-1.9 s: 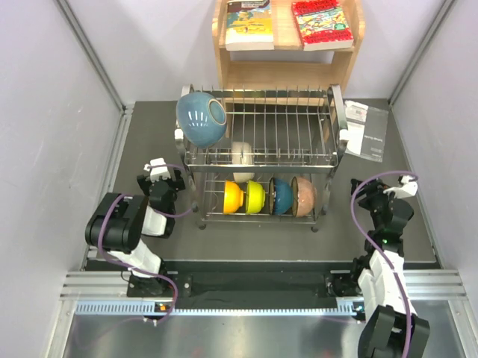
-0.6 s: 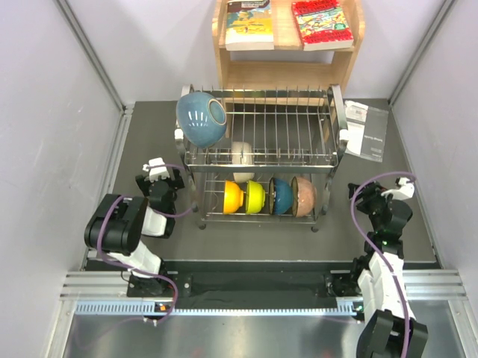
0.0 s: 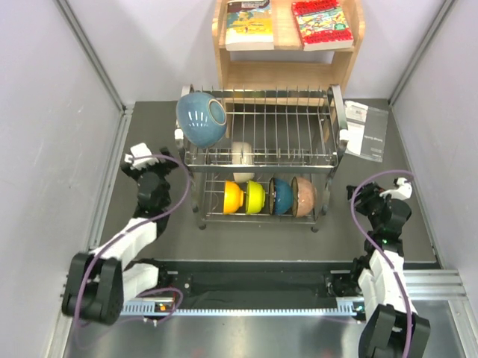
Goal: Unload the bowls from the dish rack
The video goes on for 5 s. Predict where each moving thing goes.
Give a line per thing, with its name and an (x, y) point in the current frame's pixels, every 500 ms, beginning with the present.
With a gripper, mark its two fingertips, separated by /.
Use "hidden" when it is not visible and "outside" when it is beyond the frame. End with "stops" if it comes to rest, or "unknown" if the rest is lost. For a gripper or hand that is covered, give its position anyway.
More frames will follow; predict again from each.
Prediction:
robot's left gripper: (140, 158)/(164, 148) (126, 163)/(149, 148) (147, 160)/(170, 151) (128, 164)/(154, 153) (136, 126)/(162, 120) (169, 113)/(191, 109) (173, 106)/(193, 102) (174, 111)/(194, 107) (177, 116)/(197, 112) stops
robot's right gripper: (348, 186)/(360, 193) (348, 186)/(359, 193) (357, 171)/(370, 178) (364, 159)/(377, 167) (369, 148)/(383, 156) (378, 120)/(393, 126) (373, 128)/(387, 134) (370, 129)/(383, 135) (368, 132)/(381, 138) stops

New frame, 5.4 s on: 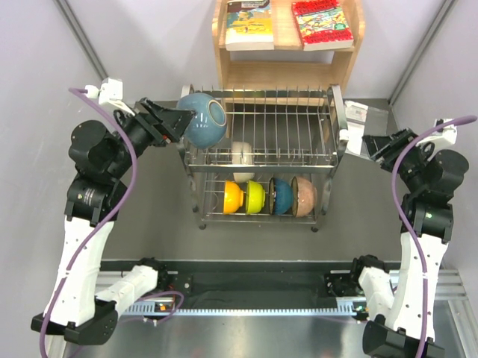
large blue bowl: (201, 120) (201, 120) (201, 120) (202, 120) (204, 119) (206, 119) (208, 116) (210, 117) (213, 117) (217, 117) (220, 115)
robot's left gripper: (177, 114)/(194, 110) (174, 116)/(193, 112) (179, 118)/(196, 114) (183, 118)/(199, 114) (188, 116)/(203, 115) (195, 116)/(208, 117) (197, 107)/(211, 110) (200, 108)/(208, 110) (216, 121)/(218, 122) (218, 122)/(219, 123) (223, 124)/(224, 126)
robot's right gripper: (365, 136)/(378, 142) (365, 135)/(378, 142) (364, 136)/(377, 143) (364, 137)/(376, 143) (362, 139)/(375, 145) (362, 139)/(374, 146) (362, 139)/(374, 145) (361, 139)/(373, 146) (360, 140)/(372, 147) (359, 142)/(371, 149) (358, 144)/(370, 151)

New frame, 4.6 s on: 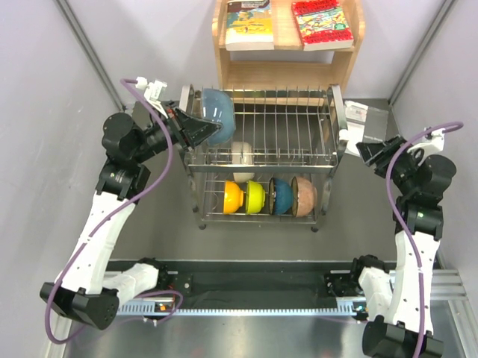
large blue bowl: (217, 117) (220, 115) (214, 100) (200, 93) (167, 94) (144, 132) (156, 161) (165, 180) (165, 182) stops
robot's left gripper: (219, 122)/(220, 123) (223, 124)/(224, 125) (222, 104)/(223, 105) (218, 101)/(219, 101) (184, 105)/(185, 107) (167, 140)/(169, 141) (178, 167)/(180, 167) (181, 178)/(183, 178) (182, 182)/(183, 182) (175, 183)/(187, 182) (152, 173)/(165, 167)
robot's right gripper: (359, 143)/(370, 150) (358, 144)/(369, 151) (357, 144)/(368, 150) (355, 146)/(366, 153) (352, 150)/(362, 157) (357, 144)/(368, 150) (360, 142)/(372, 146) (358, 145)/(371, 150) stops

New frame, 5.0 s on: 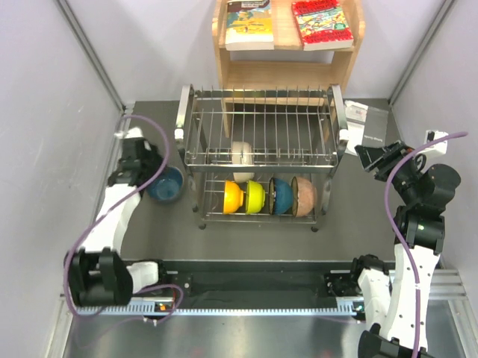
orange bowl: (233, 197) (233, 197) (233, 197) (233, 197) (233, 197) (233, 197) (233, 196) (235, 191) (234, 186) (233, 175) (233, 170)
metal dish rack: (260, 154) (260, 154) (260, 154) (260, 154) (260, 154) (260, 154) (260, 154) (264, 150) (261, 143) (260, 132) (259, 128)
lime green bowl: (255, 197) (255, 197) (255, 197) (255, 197) (255, 197) (255, 197) (255, 197) (257, 192) (256, 186) (255, 175) (254, 170)
dark teal bowl: (280, 196) (280, 196) (280, 196) (280, 196) (280, 196) (280, 196) (280, 196) (282, 193) (281, 184) (279, 173) (279, 169)
pinkish brown bowl: (303, 196) (303, 196) (303, 196) (303, 196) (303, 196) (303, 196) (303, 196) (305, 194) (304, 184) (301, 174) (300, 169)
white bowl: (243, 162) (243, 162) (243, 162) (243, 162) (243, 162) (243, 162) (243, 161) (247, 156) (244, 151) (243, 141) (243, 137)
robot's left gripper: (152, 173)/(165, 167) (128, 170)/(143, 162) (150, 206)/(163, 202) (169, 222)/(181, 220) (159, 200)/(174, 199) (174, 191)/(188, 191) (181, 178)/(194, 178) (196, 173)/(208, 174) (194, 170)/(207, 170) (196, 167)/(209, 167) (193, 161)/(208, 160)
robot's right gripper: (357, 146)/(370, 150) (356, 147)/(368, 152) (354, 154)/(365, 160) (355, 154)/(366, 161) (355, 151)/(367, 156) (342, 161)/(357, 163) (330, 182)/(343, 183) (319, 182)/(330, 184) (310, 170)/(321, 172) (306, 160)/(318, 162) (304, 156)/(319, 158)

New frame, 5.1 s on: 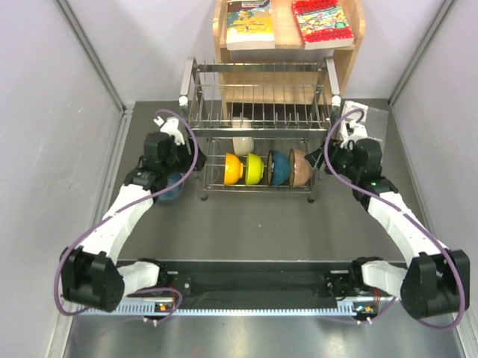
orange bowl: (233, 169) (233, 169) (233, 169) (233, 169) (233, 169) (233, 169) (233, 169) (233, 168) (233, 167) (225, 166) (222, 166)
robot's left gripper: (190, 159)/(206, 158) (185, 167)/(199, 168) (217, 192)/(233, 197) (216, 181)/(235, 186) (221, 177)/(239, 181) (224, 180)/(240, 185) (222, 178)/(237, 182) (229, 179)/(237, 181) (236, 178)/(239, 179) (236, 172)/(236, 172) (231, 171)/(241, 174)
robot's right gripper: (305, 156)/(321, 158) (321, 168)/(339, 169) (291, 189)/(307, 183) (276, 198)/(293, 189) (279, 197)/(297, 187) (281, 198)/(299, 188) (281, 200)/(299, 190) (281, 204)/(299, 194) (281, 207)/(299, 199) stops

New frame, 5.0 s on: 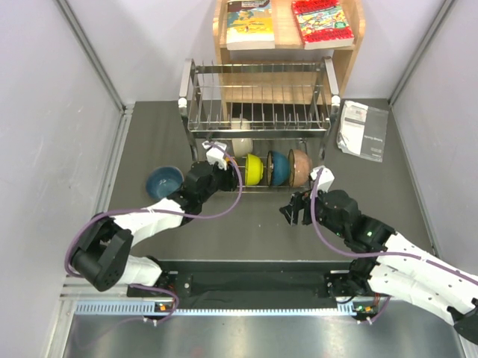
orange bowl: (222, 166) hidden hidden (217, 169) (215, 166) hidden hidden hidden (161, 189) (159, 183) (158, 177)
robot's left gripper: (231, 171)/(241, 174) (223, 175)/(236, 179) (223, 177)/(236, 182) (227, 180)/(238, 184) (231, 172)/(233, 173) (232, 174)/(234, 175) (235, 178)/(237, 179) (216, 193)/(217, 194) (180, 187)/(182, 186) (157, 173)/(159, 172) (171, 173)/(173, 173)

